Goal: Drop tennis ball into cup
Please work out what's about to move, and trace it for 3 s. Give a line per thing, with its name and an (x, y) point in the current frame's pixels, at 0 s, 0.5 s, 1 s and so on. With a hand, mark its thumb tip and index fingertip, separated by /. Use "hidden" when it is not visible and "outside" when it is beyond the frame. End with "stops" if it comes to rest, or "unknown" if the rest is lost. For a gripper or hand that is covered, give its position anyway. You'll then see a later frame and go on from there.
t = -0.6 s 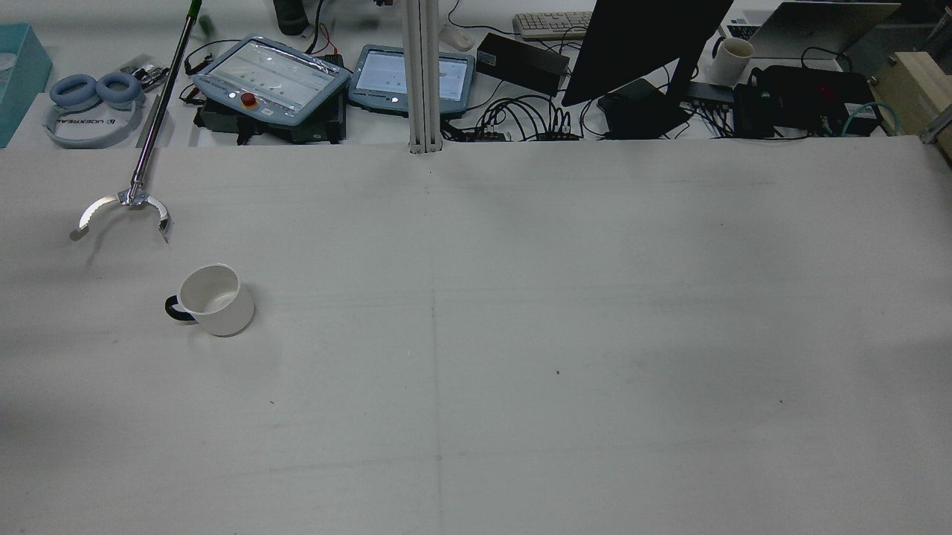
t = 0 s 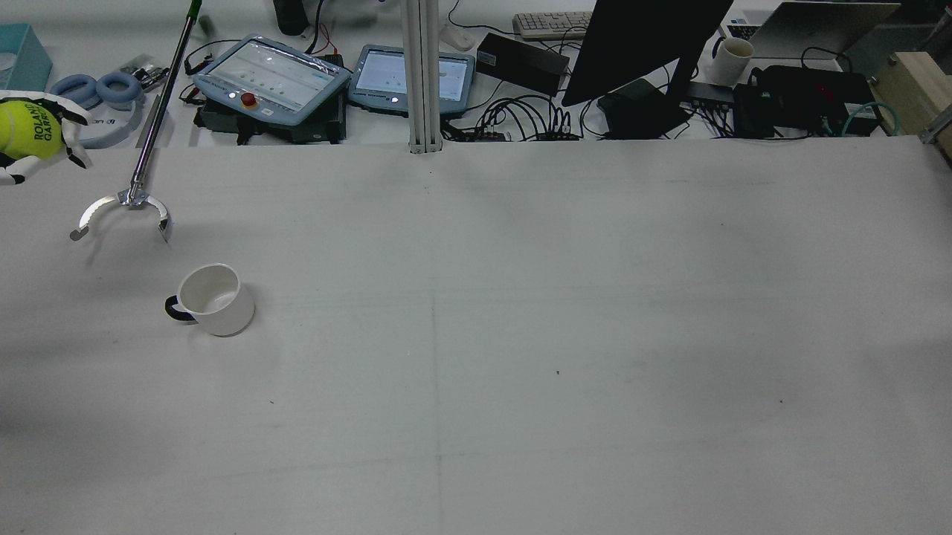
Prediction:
yellow tennis ball: (25, 131) (76, 155) (117, 175) (138, 188) (159, 201) (181, 236) (209, 284)
black and white robot hand: (39, 160)/(86, 117) (88, 182)/(140, 139) (128, 200)/(182, 153) (147, 213)/(196, 151) (167, 226)/(210, 150) (168, 219)/(207, 145) (165, 208)/(198, 138)

